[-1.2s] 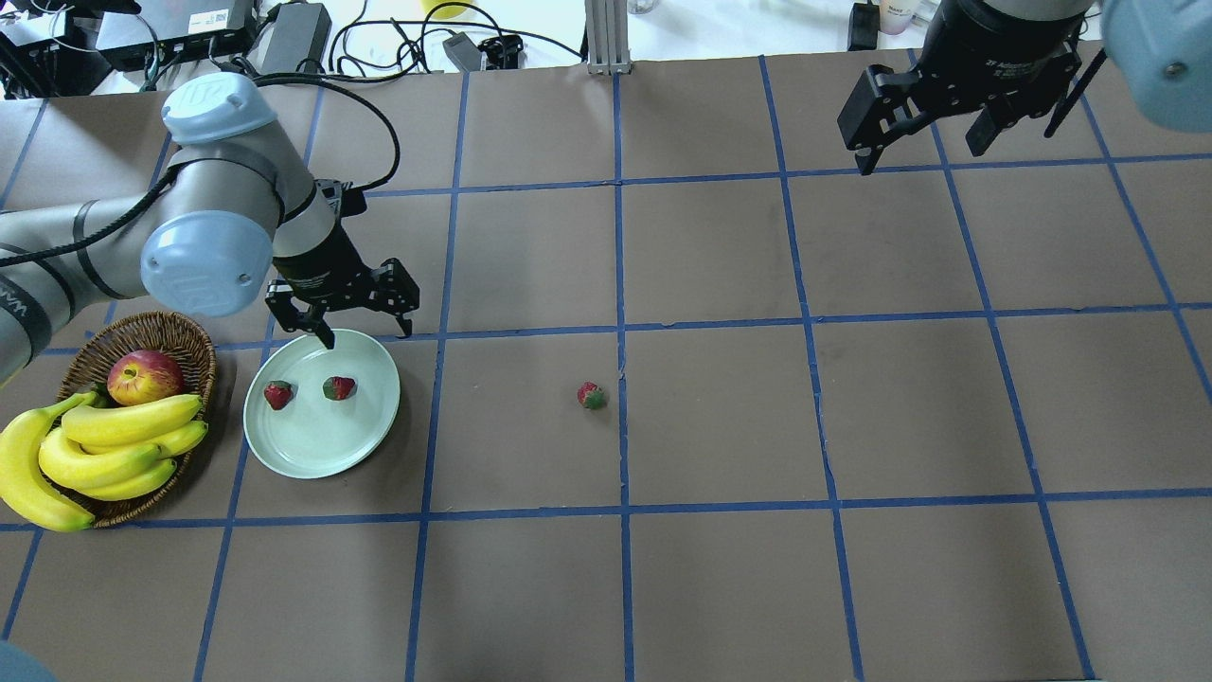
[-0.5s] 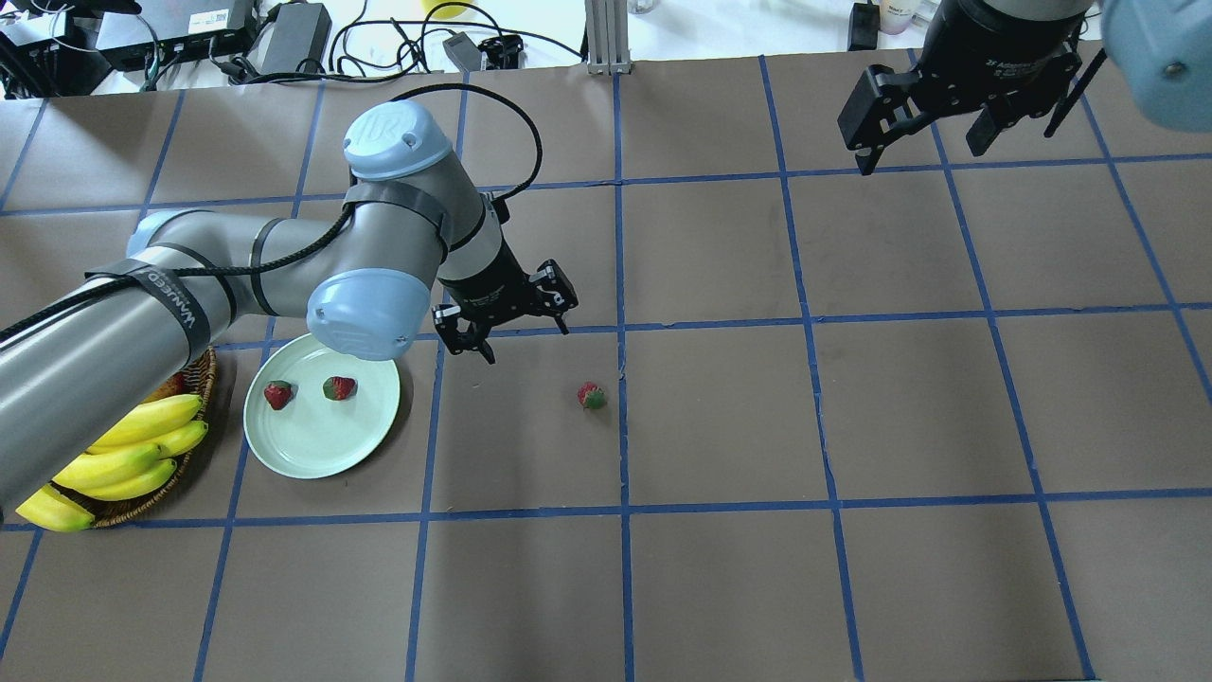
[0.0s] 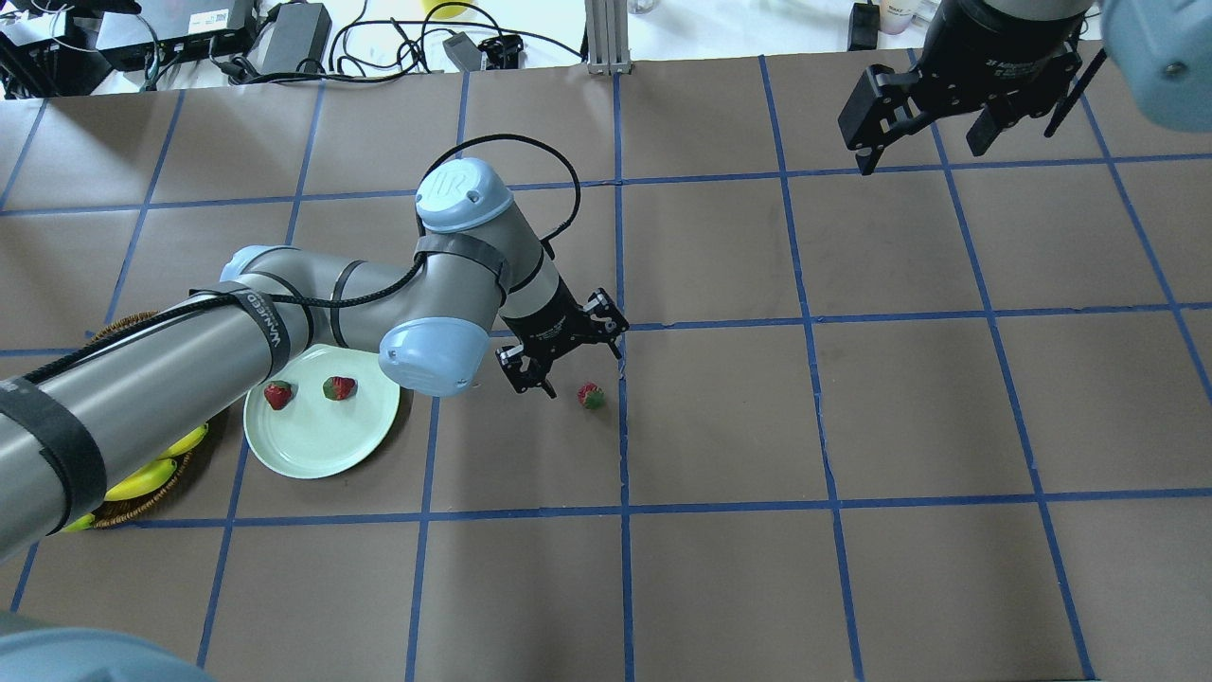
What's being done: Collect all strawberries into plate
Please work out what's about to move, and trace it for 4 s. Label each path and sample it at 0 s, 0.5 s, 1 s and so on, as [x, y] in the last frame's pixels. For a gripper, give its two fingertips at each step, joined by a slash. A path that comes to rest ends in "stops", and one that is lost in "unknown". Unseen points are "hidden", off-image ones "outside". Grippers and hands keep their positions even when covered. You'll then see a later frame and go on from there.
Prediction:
red strawberry: [591, 396] [591, 396] [548, 359] [471, 329] [354, 347] [313, 375] [305, 375] [314, 362] [315, 362]
robot's left gripper: [556, 391]/[614, 354] [570, 406]/[614, 379] [576, 381]/[596, 369] [456, 328]/[480, 321] [331, 361]/[356, 357] [304, 385]/[331, 381] [270, 356]/[344, 347] [262, 275]/[344, 274] [260, 253]/[355, 247]

